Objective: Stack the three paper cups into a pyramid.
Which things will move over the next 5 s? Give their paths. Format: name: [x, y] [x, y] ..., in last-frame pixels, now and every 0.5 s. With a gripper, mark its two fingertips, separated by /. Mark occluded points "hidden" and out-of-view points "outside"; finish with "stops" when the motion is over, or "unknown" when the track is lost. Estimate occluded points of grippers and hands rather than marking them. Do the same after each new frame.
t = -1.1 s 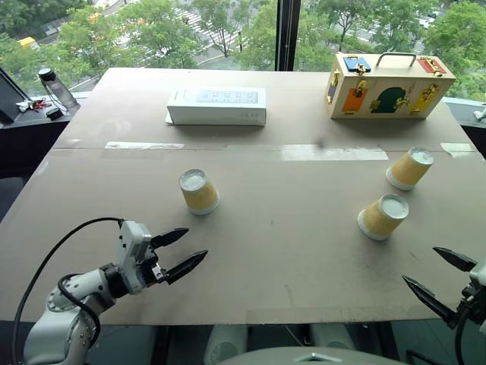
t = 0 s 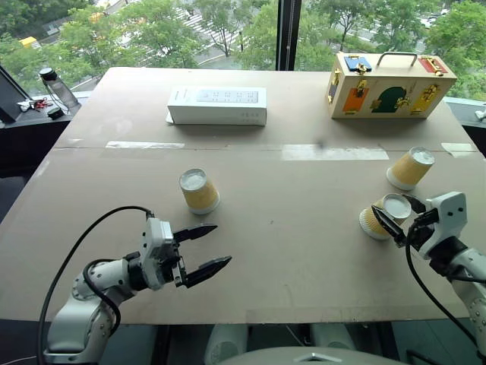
yellow paper cup: [384, 217] [361, 210] [328, 203] [296, 195] stops
yellow paper cup: [198, 192] [198, 192] [198, 192] [198, 192] [217, 193] [240, 194] [263, 195] stops
yellow paper cup: [407, 168] [407, 168] [407, 168] [407, 168] [407, 168] [407, 168] [407, 168] [407, 168] [406, 167] [402, 163] [371, 151]
left gripper: [218, 226]/[232, 257] [203, 218]/[221, 246] [184, 207]/[206, 230] [165, 196]/[191, 215] [193, 185]/[214, 202] [225, 182]/[242, 199] [257, 179]/[270, 195] [257, 177]/[273, 202] [249, 184]/[260, 216] [241, 194]/[249, 233] [216, 201]/[228, 234]
right gripper: [399, 194]/[371, 205] [374, 190]/[351, 206] [343, 182]/[323, 207] [312, 174]/[294, 208] [332, 183]/[312, 222] [347, 190]/[323, 230] [362, 198]/[335, 238] [374, 186]/[343, 223] [404, 161]/[375, 178] [412, 147]/[392, 150] [382, 135]/[361, 143]

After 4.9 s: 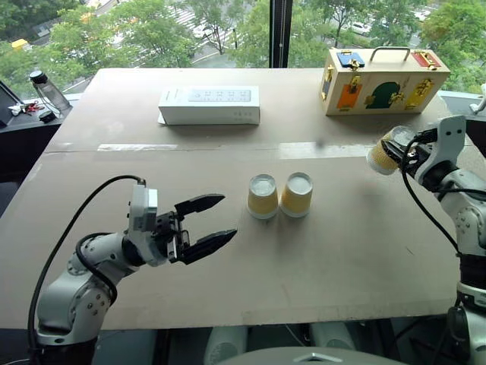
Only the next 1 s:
yellow paper cup: [390, 151] [295, 155] [286, 168]
left gripper: [226, 196]/[238, 230] [176, 220]/[190, 251] [174, 221]/[190, 253]
right gripper: [402, 137]/[381, 140] [302, 126]/[280, 154] [290, 141]/[271, 168]

